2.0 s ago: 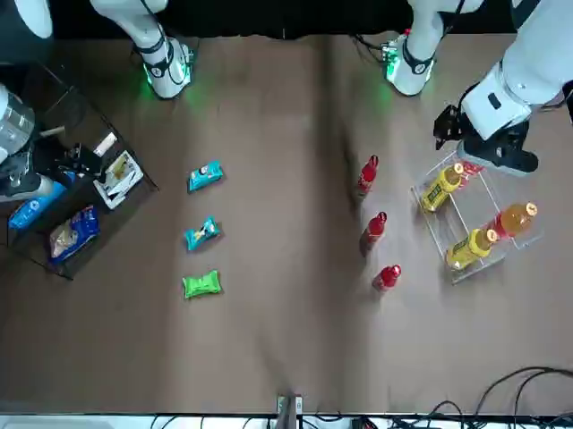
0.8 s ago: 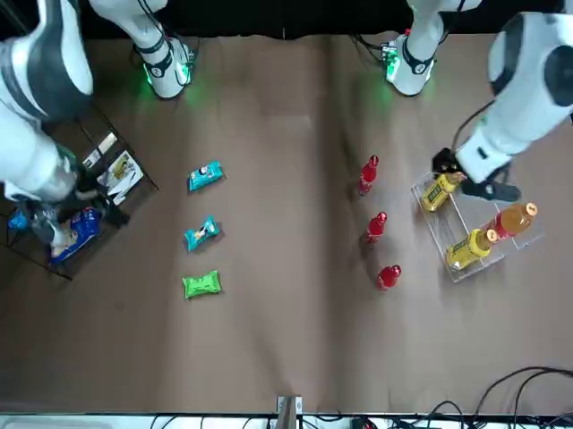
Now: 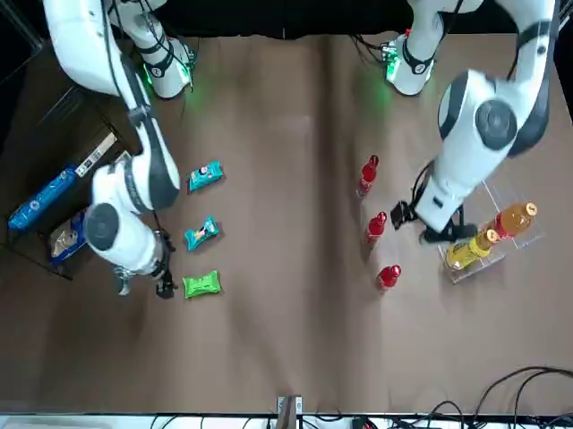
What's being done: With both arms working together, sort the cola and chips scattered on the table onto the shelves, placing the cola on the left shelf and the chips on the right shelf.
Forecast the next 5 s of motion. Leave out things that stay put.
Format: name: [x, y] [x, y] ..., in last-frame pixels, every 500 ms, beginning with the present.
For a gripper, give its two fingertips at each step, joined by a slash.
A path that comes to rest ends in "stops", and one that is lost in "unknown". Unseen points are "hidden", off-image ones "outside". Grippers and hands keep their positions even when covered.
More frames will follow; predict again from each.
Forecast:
green snack bag: [201, 284] [201, 284] [201, 284] [202, 284] [203, 283] [173, 246] [111, 200] [36, 153] hidden hidden hidden
red cola bottle: [387, 278] [387, 278] [387, 278] [387, 278] [387, 278] [387, 278] [408, 257] [447, 218] [481, 183] [510, 152] [526, 142]
left gripper: [170, 295]/[171, 273] [185, 302]/[187, 276] [192, 304]/[194, 275] [197, 300]/[198, 275] [200, 292]/[200, 280] [168, 254]/[168, 243] outside outside outside outside outside
right gripper: [396, 226]/[413, 232] [382, 266]/[400, 273] [381, 272]/[398, 278] [384, 269]/[398, 275] [388, 267]/[397, 273] [388, 268]/[397, 273] [410, 246]/[420, 251] [452, 204]/[463, 211] [490, 167]/[501, 175] [527, 134]/[536, 144] [545, 125]/[553, 134]

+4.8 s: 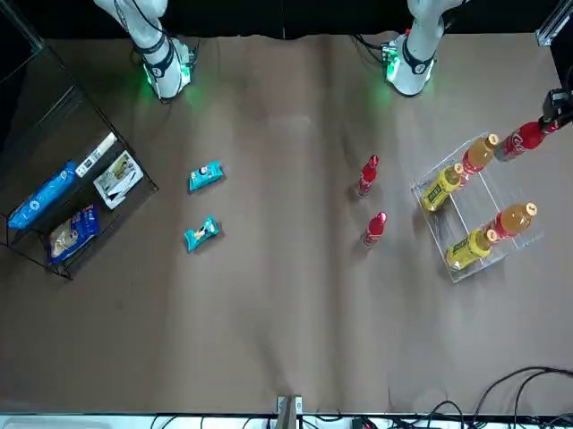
red cola bottle: [524, 139] [529, 146] [522, 149] [514, 146] [510, 147] [508, 144] [508, 134] hidden hidden hidden [505, 139]
left gripper: outside outside outside [39, 186]/[36, 168] [99, 210]/[99, 193] [158, 235]/[160, 217] [187, 245]/[180, 225] [196, 248]/[188, 227] [205, 250]/[195, 228] [204, 242]/[199, 230] [174, 215]/[170, 206]
right gripper: [543, 122]/[551, 131] [549, 129]/[557, 139] [538, 134]/[546, 143] [529, 132]/[537, 141] [525, 133]/[533, 142] [522, 135]/[532, 142] [514, 138]/[528, 141] [474, 152]/[490, 156] [433, 166]/[451, 171] [388, 197]/[405, 202] [369, 212]/[389, 219]

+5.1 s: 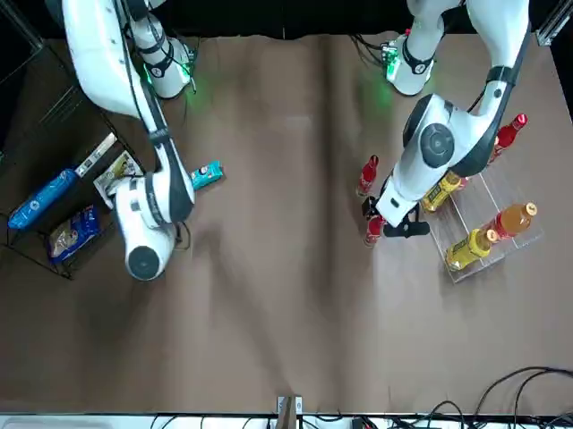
red cola bottle: [375, 229] [375, 230] [376, 231] [380, 230] [434, 205] [485, 180] [521, 159] [533, 154] [528, 166] [522, 175] [522, 177]
left gripper: [170, 211]/[166, 202] [116, 180]/[111, 171] [61, 149]/[56, 140] [11, 121]/[5, 111] [12, 131]/[7, 121] [18, 137]/[10, 123] [48, 141]/[36, 122] [101, 158]/[91, 141] [127, 186]/[119, 168] [131, 198]/[124, 167] [176, 206]/[170, 185]
right gripper: [367, 214]/[387, 221] [370, 215]/[386, 221] [373, 216]/[386, 222] [379, 215]/[389, 221] [434, 189]/[445, 195] [491, 162]/[502, 170] [535, 141]/[544, 150] [550, 136]/[558, 146] [544, 148]/[553, 158] [536, 159]/[545, 168] [535, 160]/[544, 169]

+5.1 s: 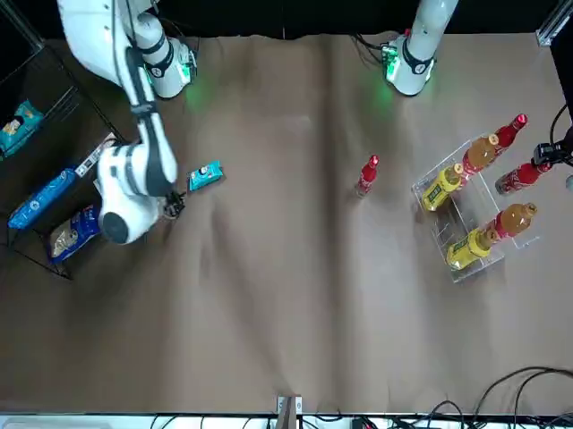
teal snack bag: [205, 175] [205, 175] [205, 175] [205, 174] [205, 171] hidden [97, 118] [75, 99] [43, 81] [32, 84] [41, 93]
red cola bottle: [367, 176] [367, 176] [367, 176] [367, 176] [367, 176] [367, 176] [367, 176] [367, 176] [367, 181] [383, 186] [436, 180]
left gripper: [183, 207]/[176, 188] [197, 199]/[189, 177] [204, 193]/[196, 172] [208, 184]/[202, 170] [205, 177]/[200, 168] [173, 158]/[167, 149] [116, 136]/[110, 125] [72, 108]/[66, 97] [38, 93]/[32, 83] [28, 97]/[21, 88] [35, 108]/[25, 94]
right gripper: [535, 160]/[544, 169] [520, 159]/[536, 166] [495, 161]/[513, 167] [438, 160]/[456, 165] [376, 157]/[393, 164] [361, 158]/[379, 165] [361, 158]/[378, 165] [364, 159]/[376, 164] [365, 162]/[375, 167] [381, 165]/[391, 170] [436, 156]/[448, 162]

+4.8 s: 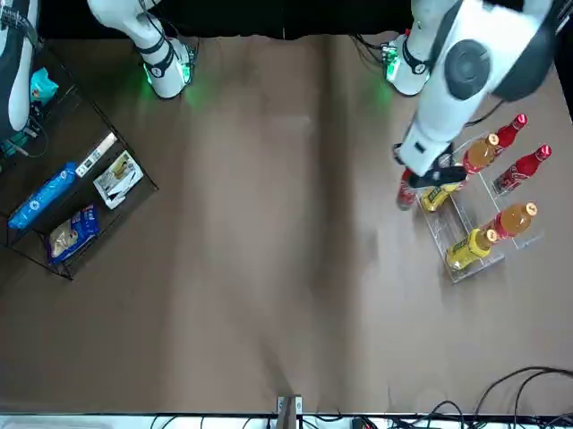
teal snack bag: [37, 89] [47, 99] stops
red cola bottle: [409, 187] [476, 169] [520, 164] [555, 161] [564, 164] [562, 178] [554, 189] [551, 193] [547, 199] [544, 202] [542, 201]
left gripper: [32, 102]/[25, 93] [39, 117]/[25, 95] [56, 144]/[42, 124] [76, 170]/[64, 154] [106, 186]/[97, 175] [107, 184]/[100, 173] [104, 190]/[96, 176] [93, 182]/[90, 167] [102, 177]/[99, 159] [99, 173]/[96, 155] [94, 171]/[91, 153]
right gripper: [406, 164]/[418, 169] [481, 145]/[494, 151] [531, 137]/[539, 145] [569, 131]/[571, 141] outside outside outside [568, 170]/[571, 181] [560, 178]/[571, 187] [556, 180]/[570, 189] [554, 180]/[571, 187]

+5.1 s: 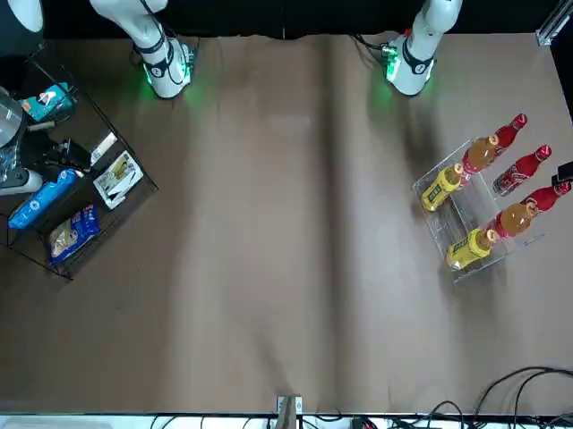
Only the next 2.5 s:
left gripper: [93, 171]/[90, 153] [89, 171]/[87, 154] [90, 170]/[88, 153] [95, 162]/[92, 144] [98, 149]/[94, 131] [98, 147]/[94, 130]
right gripper: [553, 180]/[571, 187] [535, 171]/[551, 176] [477, 171]/[494, 176] [447, 181]/[464, 186] [455, 174]/[472, 176] [466, 147]/[485, 145]

